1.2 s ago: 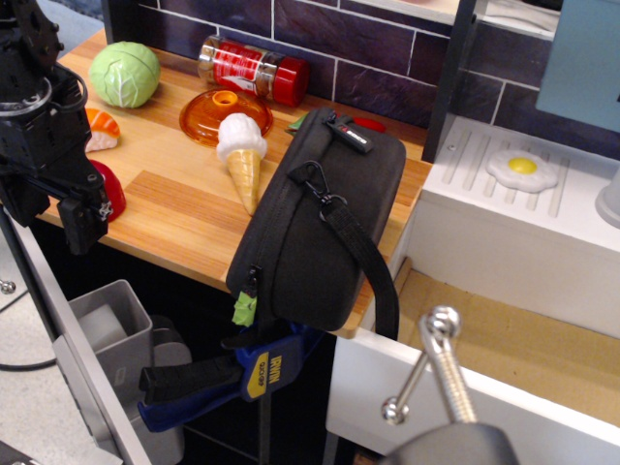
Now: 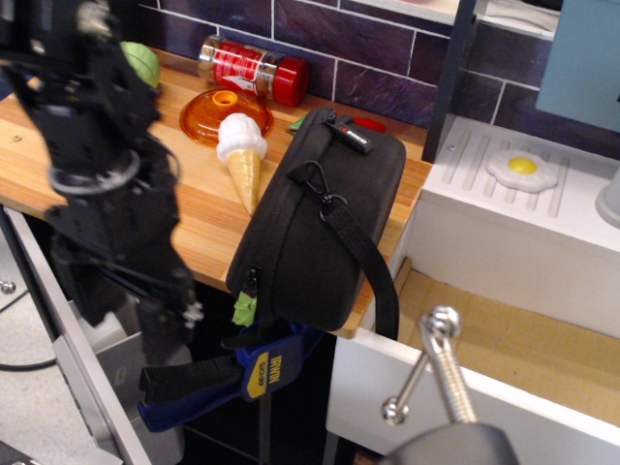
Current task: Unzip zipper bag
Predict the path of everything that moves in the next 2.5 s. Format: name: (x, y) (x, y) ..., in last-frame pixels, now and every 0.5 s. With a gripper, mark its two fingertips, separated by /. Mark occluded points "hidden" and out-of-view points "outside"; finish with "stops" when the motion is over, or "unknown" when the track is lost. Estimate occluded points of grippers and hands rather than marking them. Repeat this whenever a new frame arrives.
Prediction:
green zipper pull tab: (245, 306) (245, 306) (245, 306) (247, 300) (257, 271) (282, 212)
black robot gripper: (93, 324)/(162, 359) (139, 321)/(195, 349) (186, 319)/(229, 339) (227, 310)/(258, 322) (245, 270)/(266, 273) (273, 210)/(295, 211)

